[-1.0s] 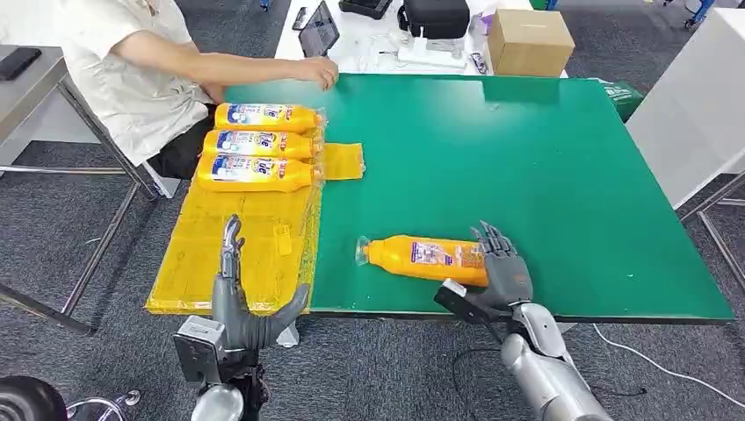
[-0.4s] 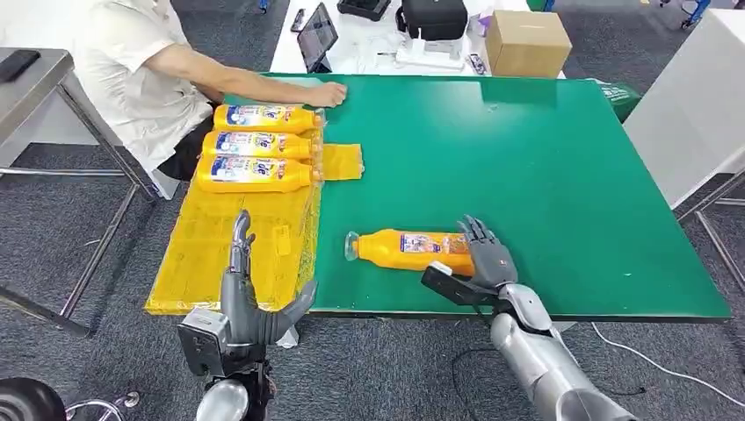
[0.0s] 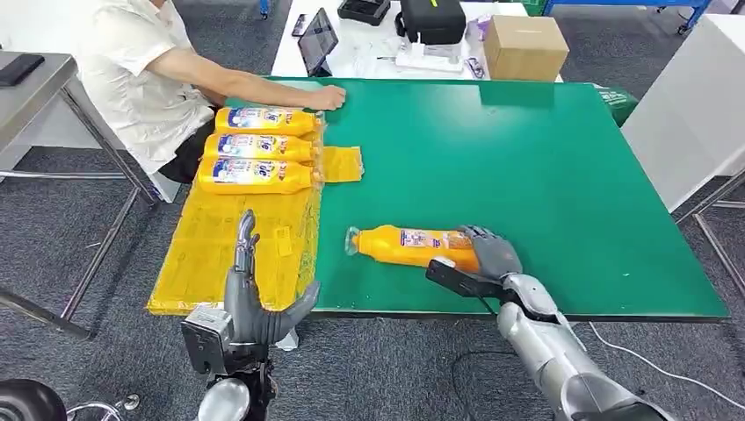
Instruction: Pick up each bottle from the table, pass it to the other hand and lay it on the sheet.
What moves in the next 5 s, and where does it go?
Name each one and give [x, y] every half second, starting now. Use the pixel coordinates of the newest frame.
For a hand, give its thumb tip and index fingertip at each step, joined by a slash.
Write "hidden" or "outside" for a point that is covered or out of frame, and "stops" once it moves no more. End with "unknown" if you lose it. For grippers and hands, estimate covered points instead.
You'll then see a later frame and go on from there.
orange juice bottle: [417, 248] [419, 244] [399, 245] [376, 234] [293, 265] [264, 268] [255, 258] [218, 241] [219, 236] [247, 239] [275, 243]
left robot hand: [317, 283]/[249, 212] [318, 283]/[253, 212] [305, 273]/[254, 227] [306, 284]/[262, 230] [327, 279]/[290, 221] [315, 277]/[296, 220] [298, 280]/[276, 235] [260, 258]/[195, 236] [252, 251]/[189, 233] [265, 254]/[232, 227] [277, 257]/[275, 221]
right robot hand: [453, 269]/[460, 228] [452, 264]/[461, 228] [438, 276]/[442, 236] [407, 283]/[417, 229] [342, 307]/[342, 247] [320, 309]/[320, 244] [309, 331]/[314, 243] [344, 345]/[348, 275] [359, 351]/[360, 288] stops

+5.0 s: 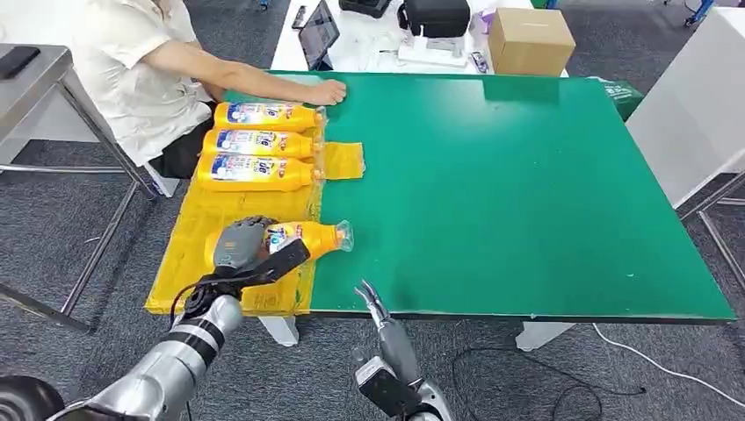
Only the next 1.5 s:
left robot hand: [277, 257]/[275, 221] [290, 259]/[285, 218] [303, 260]/[295, 214] [313, 262]/[303, 212]

